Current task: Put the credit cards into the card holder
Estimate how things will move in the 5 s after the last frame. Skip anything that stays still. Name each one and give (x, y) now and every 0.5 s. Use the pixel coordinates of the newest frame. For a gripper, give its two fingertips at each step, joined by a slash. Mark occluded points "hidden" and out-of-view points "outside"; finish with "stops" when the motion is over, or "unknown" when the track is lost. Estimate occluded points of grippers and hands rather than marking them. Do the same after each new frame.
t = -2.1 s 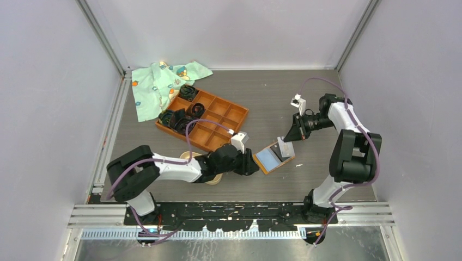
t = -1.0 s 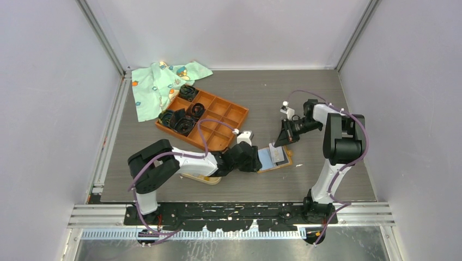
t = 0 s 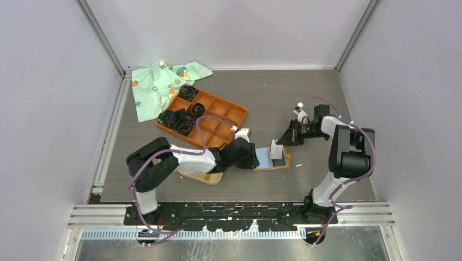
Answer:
robot's left gripper: (252, 162)/(258, 163) (251, 164)/(258, 165) (261, 176)/(262, 176) (261, 170)/(263, 170) (253, 160)/(257, 161) (247, 152)/(253, 155) (247, 153)/(254, 155) (250, 154)/(256, 156) (252, 156)/(258, 158) stops

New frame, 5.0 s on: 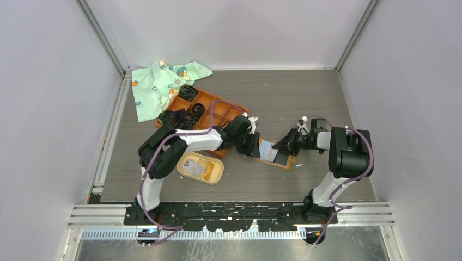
robot's left gripper: (255, 155)/(260, 157) (254, 154)/(260, 155) (284, 161)/(286, 162) (280, 159)/(284, 160) (276, 155)/(280, 156) (274, 154)/(279, 156) (271, 151)/(275, 153) (251, 145)/(256, 147) (249, 148)/(253, 150) (250, 150)/(255, 152) (255, 156)/(259, 157)

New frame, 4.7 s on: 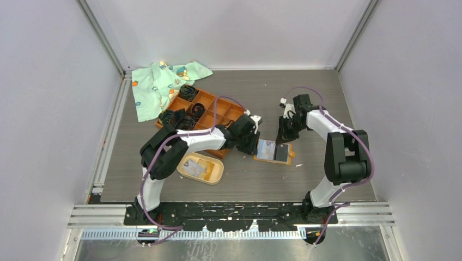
robot's right gripper: (276, 143)/(277, 143) (277, 150)/(277, 150) (271, 147)/(271, 147) (274, 146)/(274, 146) (271, 147)/(272, 147) (272, 149)/(272, 149) stops

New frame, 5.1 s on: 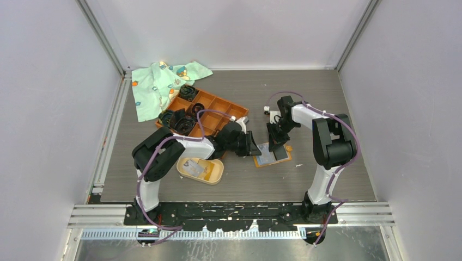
robot's left gripper: (257, 153)/(261, 153) (259, 153)/(263, 152) (261, 151)/(265, 151) (272, 148)/(278, 147) (278, 151)/(284, 152) (224, 136)/(238, 144) (199, 161)/(210, 164) (201, 162)/(215, 165) (199, 163)/(214, 168) (203, 161)/(214, 165) (196, 160)/(206, 164)
robot's right gripper: (270, 151)/(270, 151) (270, 151)/(270, 151) (270, 150)/(270, 150) (283, 134)/(284, 134) (293, 117)/(308, 113) (263, 141)/(269, 130) (260, 148)/(265, 136) stops

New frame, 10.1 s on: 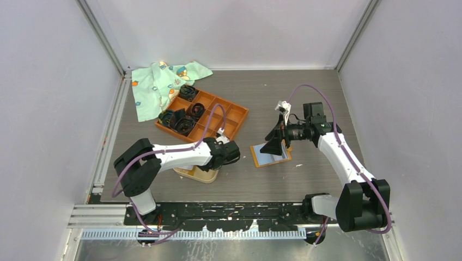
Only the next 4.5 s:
beige oval tray: (196, 167) (196, 167) (195, 167) (193, 167) (191, 166) (191, 166) (191, 166) (193, 165) (202, 170) (216, 173)
silver credit card: (185, 165) (187, 167) (187, 167) (186, 165) (183, 164) (183, 163) (185, 166) (185, 164) (194, 168) (208, 171)
gold credit card: (188, 169) (188, 169) (188, 169) (186, 168) (185, 167) (185, 167) hidden hidden hidden (208, 176)
robot's left gripper: (193, 160)/(195, 162) (192, 159)/(195, 161) (195, 163)/(200, 167) (193, 163)/(195, 165) (191, 160)/(193, 162) (190, 158)/(191, 159) (190, 157)/(191, 158) (189, 154)/(196, 156) (204, 170)/(205, 170) (240, 173)/(240, 173)
robot's right gripper: (260, 150)/(265, 139) (260, 151)/(265, 139) (260, 151)/(264, 140) (260, 151)/(264, 139) (261, 151)/(264, 139) (261, 151)/(264, 140) (261, 151)/(264, 139) (259, 154)/(262, 141) (258, 158)/(260, 143) (254, 159)/(257, 144)

